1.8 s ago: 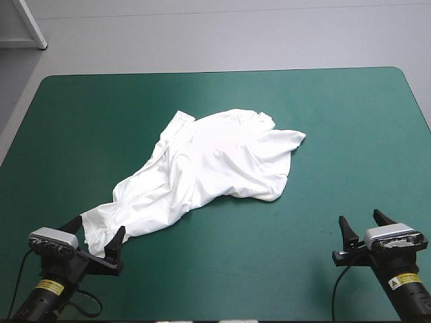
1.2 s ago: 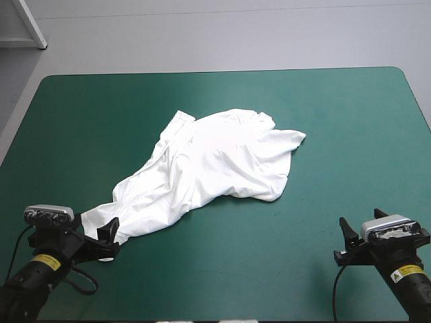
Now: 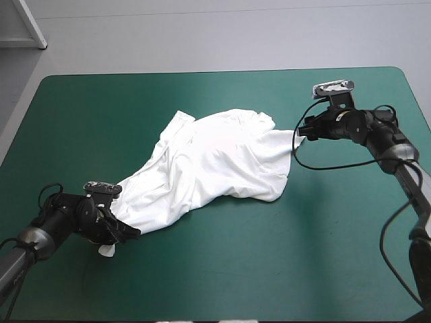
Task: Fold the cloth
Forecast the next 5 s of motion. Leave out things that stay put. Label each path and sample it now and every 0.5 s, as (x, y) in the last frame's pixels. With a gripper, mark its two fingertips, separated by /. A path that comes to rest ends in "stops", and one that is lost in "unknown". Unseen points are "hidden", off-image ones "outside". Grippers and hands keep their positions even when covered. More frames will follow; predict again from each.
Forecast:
white T-shirt: (203, 168) (203, 168) (198, 143) (193, 118) (174, 89) (169, 97) (195, 138) (199, 151) (197, 161) stops
left gripper: (110, 233)/(114, 236) (112, 230)/(115, 232) (82, 170)/(86, 172) (52, 109)/(56, 111) (6, 46)/(12, 48) outside (0, 52)/(5, 55) (99, 73)/(103, 75) (137, 90)/(141, 93) (73, 68)/(102, 74) (71, 120)/(96, 126)
right gripper: (305, 126)/(319, 121) (291, 140)/(297, 136) (298, 101)/(302, 98) (304, 62)/(309, 59) (324, 14)/(328, 12) (371, 1)/(377, 0) (357, 0)/(362, 0) (299, 25)/(303, 23) (275, 69)/(280, 67) (275, 89)/(293, 87) (282, 149)/(296, 142)

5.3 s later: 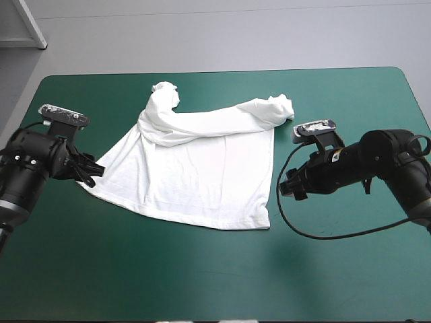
white T-shirt: (197, 161) (197, 161) (197, 161) (197, 161) (196, 161) (195, 161) (195, 161) (196, 160) (196, 158) (194, 153) (197, 149)
left gripper: (70, 152)/(93, 159) (79, 159)/(95, 165) (88, 167)/(98, 170) (96, 174)/(100, 176) (82, 169)/(94, 171) (74, 166)/(93, 170) (79, 170)/(95, 174) (87, 174)/(96, 176) (92, 175)/(96, 176) (84, 160)/(88, 162) (77, 141)/(81, 143)
right gripper: (286, 186)/(298, 176) (276, 193)/(288, 190) (266, 200)/(278, 204) (255, 207)/(268, 217) (255, 207)/(268, 217) (250, 212)/(260, 218) (247, 215)/(254, 217) (249, 214)/(253, 216) (250, 211)/(253, 212) (249, 191)/(253, 192) (252, 163)/(256, 164)

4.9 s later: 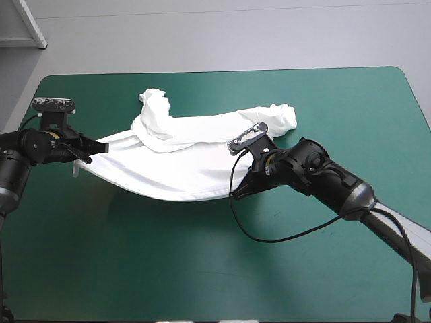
white T-shirt: (193, 149) (218, 145) (244, 141) (245, 143) (247, 145) (248, 145) (249, 145) (249, 143) (254, 125) (209, 98) (199, 101)
left gripper: (77, 149)/(82, 150) (74, 109)/(79, 111) (73, 71)/(78, 73) (137, 139)/(144, 137) (202, 208)/(210, 200) (232, 239)/(243, 228) (242, 229)/(246, 225) (239, 216)/(243, 213) (216, 164)/(219, 166) (90, 23)/(96, 26) outside
right gripper: (249, 174)/(253, 176) (266, 114)/(270, 113) (282, 55)/(287, 53) (279, 56)/(284, 54) (277, 58)/(281, 56) (279, 56)/(284, 54) (279, 56)/(284, 54) (282, 53)/(287, 51) (285, 42)/(289, 40) (311, 0)/(316, 0) outside

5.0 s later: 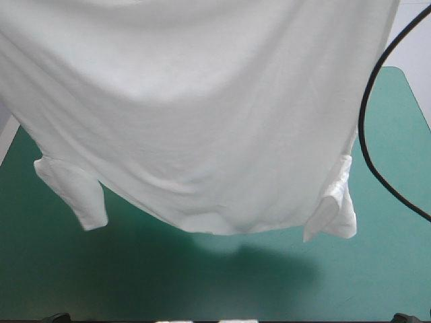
white T-shirt: (199, 101) (191, 136) (191, 150) (195, 157) (195, 162) stops
left gripper: outside (82, 0)/(88, 0) (96, 24)/(101, 24) (115, 55)/(119, 56) (107, 68)/(124, 70) (106, 91)/(125, 94) (96, 143)/(115, 145) (103, 164)/(119, 167) (110, 185)/(122, 189) (116, 202)/(125, 206) (118, 202)/(122, 205)
right gripper: outside (277, 0)/(282, 0) (268, 20)/(272, 19) (255, 46)/(259, 45) (250, 57)/(269, 56) (260, 84)/(275, 89) (275, 135)/(290, 141) (278, 160)/(293, 168) (282, 186)/(297, 195) (282, 207)/(295, 216) (266, 207)/(275, 213)

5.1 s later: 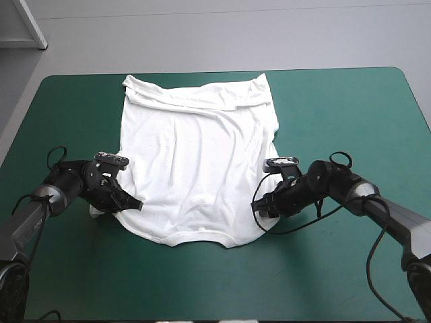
white T-shirt: (195, 162) (195, 161) (192, 142) (183, 100) (185, 105) (185, 127) (204, 141) (211, 158) (211, 165) stops
left gripper: (119, 203)/(122, 205) (119, 203)/(122, 205) (96, 147)/(100, 150) (25, 38)/(30, 41) (1, 6)/(2, 8) (6, 1)/(10, 1) (79, 26)/(84, 28) (131, 69)/(135, 71) (139, 87)/(148, 87) (133, 89)/(149, 86) (122, 109)/(138, 102)
right gripper: (263, 207)/(271, 212) (263, 201)/(267, 203) (268, 143)/(271, 143) (284, 41)/(288, 38) (324, 0)/(329, 0) (321, 0)/(326, 0) (268, 13)/(273, 12) (253, 53)/(257, 51) (255, 74)/(263, 75) (257, 76)/(273, 81) (272, 122)/(288, 128)

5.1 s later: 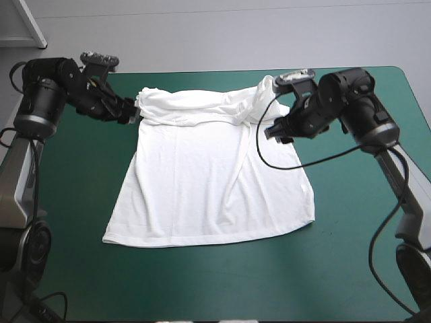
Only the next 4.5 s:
white T-shirt: (211, 168) (211, 168) (211, 168) (211, 168) (211, 168) (211, 168) (211, 164) (211, 148) (207, 103) (203, 92)
left gripper: (120, 113)/(135, 104) (113, 175)/(131, 169) (108, 228)/(127, 223) (116, 228)/(128, 224) (122, 224)/(125, 225) (122, 224)/(125, 225) (123, 212)/(126, 213) (123, 167)/(127, 169) (96, 71)/(100, 73) outside
right gripper: (275, 130)/(291, 137) (296, 171)/(311, 181) (314, 205)/(329, 219) (311, 208)/(325, 221) (302, 209)/(315, 220) (290, 208)/(300, 214) (292, 197)/(295, 198) (289, 156)/(293, 157) (300, 52)/(304, 51) outside

